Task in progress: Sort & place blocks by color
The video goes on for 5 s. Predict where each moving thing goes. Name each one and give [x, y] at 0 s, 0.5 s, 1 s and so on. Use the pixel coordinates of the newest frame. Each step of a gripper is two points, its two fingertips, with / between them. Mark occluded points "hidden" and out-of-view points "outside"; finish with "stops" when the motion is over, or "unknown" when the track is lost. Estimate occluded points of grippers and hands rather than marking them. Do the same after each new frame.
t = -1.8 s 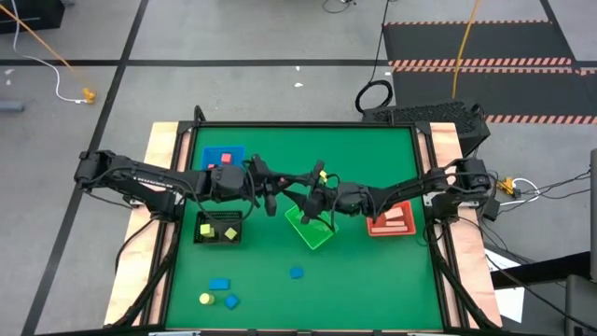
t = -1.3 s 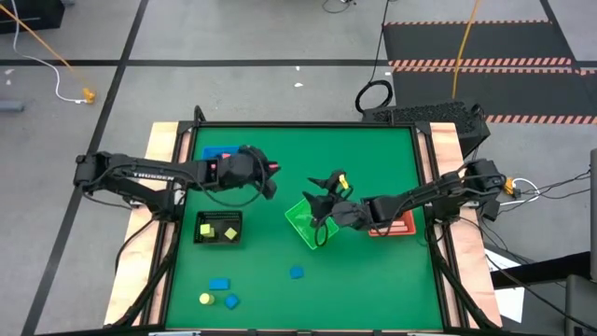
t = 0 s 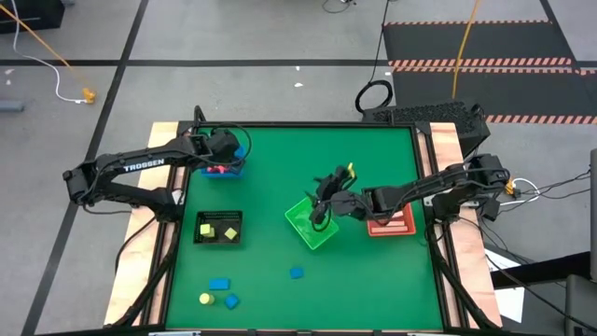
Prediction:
blue cube: [297, 273] [297, 273] [296, 273] [296, 272] [296, 272] [296, 273] [296, 273] [296, 274] [300, 264] [305, 236] [309, 220]
robot's left gripper: [222, 151]/[229, 155] [236, 159]/[243, 165] [258, 186]/[263, 194] [260, 209]/[263, 219] [259, 214]/[261, 224] [258, 217]/[260, 227] [258, 217]/[260, 227] [258, 217]/[260, 227] [257, 226]/[259, 236] [243, 261]/[242, 272] [219, 287]/[217, 298]
robot's right gripper: [304, 191]/[311, 180] [300, 247]/[302, 234] [301, 288]/[300, 274] [298, 285]/[297, 270] [294, 277]/[295, 260] [298, 280]/[299, 263] [293, 279]/[295, 262] [294, 276]/[294, 266] [296, 281]/[295, 273] [305, 232]/[307, 224] [302, 222]/[307, 211]

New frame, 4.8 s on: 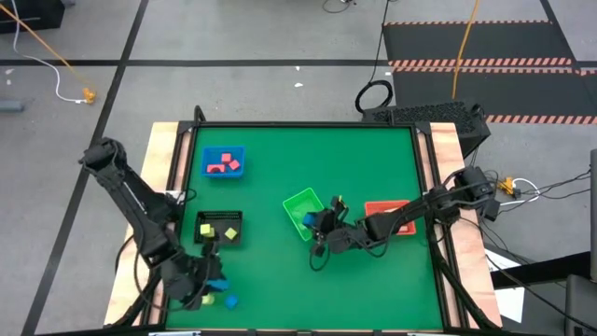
yellow cylinder: [206, 299] [207, 299] [207, 299] [208, 300] [208, 300] [208, 300] [211, 295] [215, 290] [218, 275] [220, 233] [220, 227]
robot's left gripper: [227, 280]/[224, 291] [206, 297]/[204, 308] [201, 299]/[198, 310] [204, 301]/[199, 313] [210, 296]/[206, 307] [212, 293]/[210, 308] [211, 291]/[205, 309] [215, 291]/[212, 301] [221, 270]/[221, 279] [221, 228]/[224, 236] [222, 222]/[227, 234]

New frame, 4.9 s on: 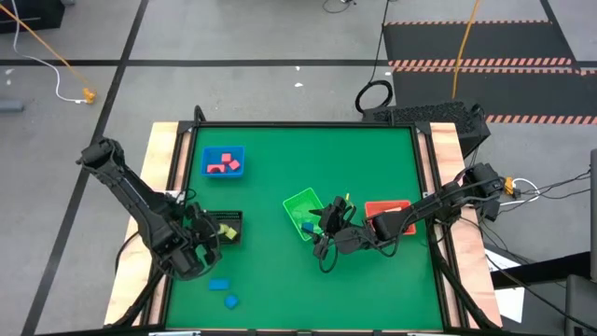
blue rectangular block: [218, 284] [218, 284] [218, 284] [220, 283] [224, 281] [232, 275] [257, 250] [276, 231] [283, 230] [289, 225] [290, 221]
robot's left gripper: [221, 222]/[226, 232] [230, 249]/[233, 263] [219, 273]/[220, 288] [217, 272]/[217, 295] [219, 283]/[218, 293] [227, 274]/[227, 283] [257, 252]/[258, 261] [274, 225]/[277, 233] [284, 225]/[286, 234] [289, 218]/[290, 227] [290, 216]/[291, 224]
robot's right gripper: [302, 227]/[309, 211] [302, 227]/[309, 211] [302, 227]/[309, 211] [302, 227]/[309, 211] [302, 227]/[309, 211] [302, 227]/[309, 211] [299, 227]/[306, 211] [291, 239]/[296, 232] [287, 229]/[292, 223] [285, 223]/[289, 216] [286, 222]/[290, 215]

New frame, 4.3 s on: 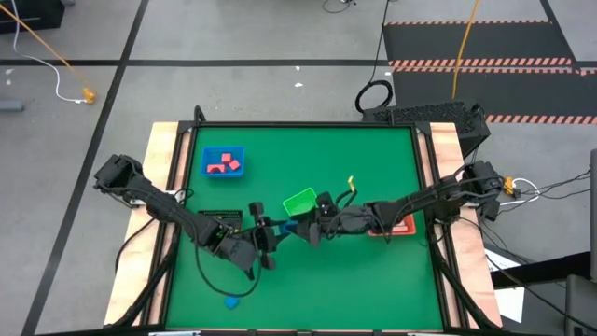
blue rectangular block: [288, 227] [290, 222] [291, 218] [294, 215] [306, 217] [314, 218] [306, 218] stops
blue cube: [231, 301] [231, 301] [231, 301] [231, 301] [231, 301] [231, 301] [231, 301] [231, 301] hidden hidden [255, 265]
robot's left gripper: [288, 222]/[290, 230] [290, 218]/[291, 226] [291, 210]/[292, 218] [290, 210]/[292, 219] [288, 212]/[292, 232] [254, 254]/[255, 269] [228, 279]/[231, 291] [223, 284]/[232, 293] [226, 294]/[235, 303] [227, 292]/[232, 298] [255, 258]/[258, 266]
robot's right gripper: [286, 225]/[290, 218] [285, 224]/[289, 216] [287, 222]/[291, 217] [290, 216]/[291, 215] [309, 201]/[310, 200] [311, 220]/[313, 218] [300, 222]/[305, 214] [296, 224]/[302, 211] [296, 225]/[302, 211] [296, 226]/[302, 212] [300, 254]/[304, 243]

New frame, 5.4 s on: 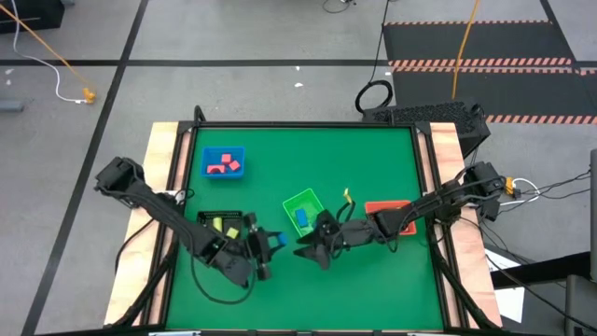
blue cube: [281, 239] [289, 232] [293, 225] [295, 219] [300, 209] [306, 200] [309, 207] hidden [314, 214] [311, 221] [307, 228]
robot's left gripper: [282, 233]/[284, 242] [290, 227]/[292, 236] [293, 221]/[295, 230] [294, 216]/[297, 226] [296, 214]/[297, 222] [296, 209]/[299, 223] [278, 193]/[283, 206] [253, 185]/[261, 197] [253, 182]/[261, 194] [253, 182]/[260, 194] [230, 173]/[237, 185]
robot's right gripper: [294, 252]/[297, 242] [290, 239]/[294, 231] [285, 226]/[290, 220] [287, 218]/[289, 215] [287, 216]/[289, 214] [300, 199]/[302, 197] [304, 212]/[305, 209] [322, 205]/[324, 203] [308, 214]/[310, 212] [303, 219]/[308, 211] [324, 202]/[329, 190]

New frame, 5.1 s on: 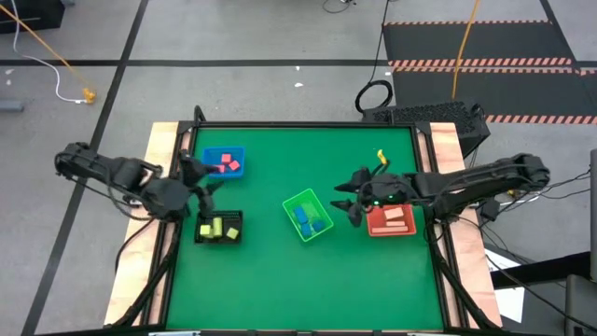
robot's left gripper: [222, 169]/[229, 181] [211, 169]/[217, 179] [233, 180]/[237, 192] [236, 186]/[239, 197] stops
robot's right gripper: [329, 202]/[333, 189] [345, 201]/[349, 189] [350, 202]/[353, 190] [353, 201]/[355, 190] stops

